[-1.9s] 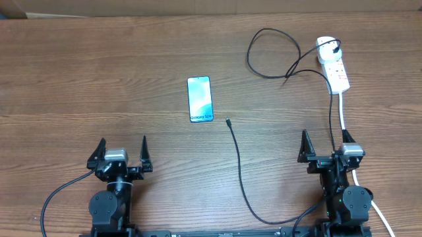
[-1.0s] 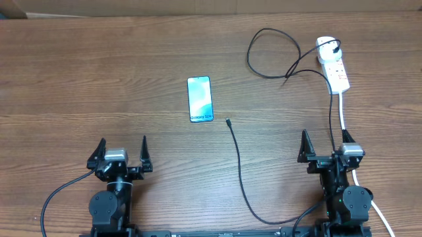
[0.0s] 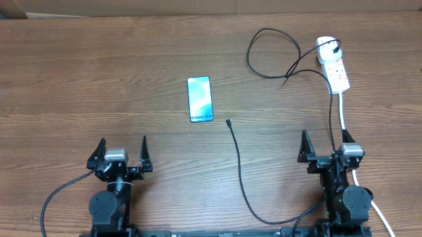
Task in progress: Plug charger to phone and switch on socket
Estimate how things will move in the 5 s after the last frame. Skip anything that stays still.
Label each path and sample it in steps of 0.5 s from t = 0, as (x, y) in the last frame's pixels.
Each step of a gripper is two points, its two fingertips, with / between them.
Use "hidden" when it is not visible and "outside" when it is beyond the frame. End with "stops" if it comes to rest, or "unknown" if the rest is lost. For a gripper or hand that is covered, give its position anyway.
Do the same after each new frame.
robot's left gripper: (105, 140)/(142, 138) (120, 131)/(149, 134) (100, 123)/(136, 132) (122, 88)/(155, 85) (134, 92)/(169, 81) (157, 92)/(191, 83) (180, 92)/(209, 84) (183, 101)/(211, 93) (187, 100)/(216, 93) (184, 102)/(212, 96) (184, 101)/(212, 96)

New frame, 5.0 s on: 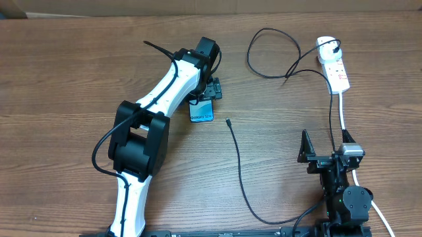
blue-screen smartphone: (200, 99) (200, 99) (200, 99) (200, 99) (200, 99) (200, 99) (200, 100) (205, 103) (211, 107) (218, 98) (228, 92)
robot's left gripper: (184, 101)/(212, 96) (185, 99)/(213, 94) (185, 101)/(212, 96) (185, 99)/(210, 95) (185, 98)/(212, 94) (188, 99)/(209, 96) (189, 99)/(210, 96) (193, 103)/(211, 100) (204, 107)/(220, 99) (212, 102)/(223, 89) (224, 95)/(230, 80)

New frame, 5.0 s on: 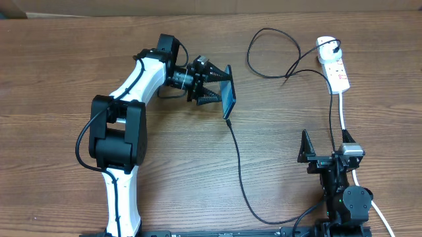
robot's left gripper: (224, 95)/(230, 80) (227, 93)/(230, 74) (224, 92)/(227, 72) stops
robot's right gripper: (306, 132)/(342, 131) (306, 132)/(342, 131) (306, 132)/(342, 131) (285, 140)/(314, 128) (287, 141)/(314, 127) (285, 117)/(314, 106) (250, 119)/(274, 117) (212, 103)/(246, 99) (217, 95)/(242, 95) (220, 92)/(236, 92) (218, 92)/(231, 92)

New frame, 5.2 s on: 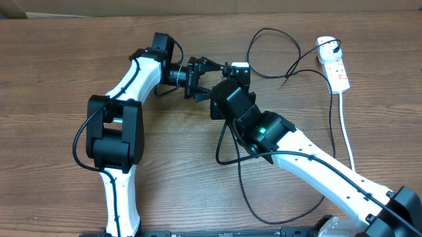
blue-screen smartphone: (226, 84) (225, 84) (222, 85) (223, 84) (232, 82) (251, 71) (265, 60) (270, 59) (277, 60) (277, 61) (275, 58)
robot's left gripper: (223, 91)/(226, 71) (223, 91)/(226, 71) (221, 94)/(225, 63) (223, 83)/(225, 57) (207, 58)/(209, 35) (188, 32)/(185, 22) (213, 47)/(213, 19) (202, 33)/(200, 7) (178, 40)/(182, 15) (156, 36)/(181, 18) (156, 47)/(183, 24)
robot's right gripper: (217, 91)/(230, 91) (222, 90)/(227, 90) (224, 91)/(224, 91) (226, 88)/(226, 88) (233, 89)/(233, 89) (265, 73)/(265, 73) (272, 66)/(272, 66) (280, 67)/(280, 67) (286, 65)/(286, 65) (286, 66)/(286, 66) (283, 60)/(283, 60)

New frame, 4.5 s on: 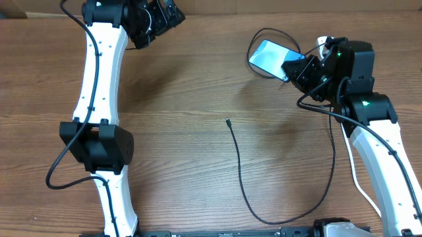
blue-screen smartphone: (277, 61) (275, 58) (273, 55) (267, 53) (258, 52) (250, 54) (246, 55) (245, 55) (244, 55) (242, 56) (237, 57)
robot's left gripper: (156, 36)/(181, 18) (156, 47)/(183, 24) (146, 63)/(180, 43) (194, 69)/(212, 53) (230, 78)/(241, 53) (234, 74)/(242, 44) (236, 70)/(240, 46) (238, 64)/(240, 47) (239, 61)/(240, 50) (239, 60)/(240, 54) (239, 56)/(239, 56)
robot's right gripper: (286, 66)/(286, 66) (283, 60)/(283, 60) (282, 62)/(282, 62) (281, 60)/(281, 60) (267, 60)/(267, 60) (254, 61)/(254, 61) (252, 62)/(252, 62) (249, 64)/(249, 64) (248, 64)/(248, 64) (248, 64)/(248, 64) (232, 61)/(240, 79)

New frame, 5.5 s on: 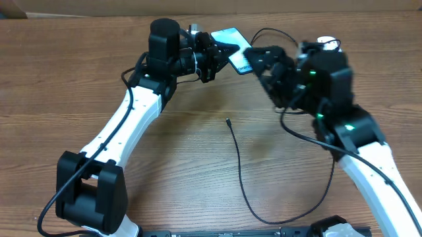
blue-screen smartphone: (235, 51) (224, 51) (210, 55) (188, 58) (169, 68) stops
robot's left gripper: (237, 50)/(237, 50) (228, 47)/(228, 47) (208, 55)/(208, 55) (181, 60)/(181, 59) (169, 68)/(169, 68) stops
robot's right gripper: (246, 55)/(260, 77) (291, 84)/(314, 103) (285, 96)/(311, 111) (252, 116)/(281, 120) (228, 126)/(250, 119) (227, 125)/(242, 119) (227, 125)/(238, 121) (229, 127)/(237, 124) (230, 125)/(234, 124) (231, 124)/(231, 124) (225, 119)/(225, 119)

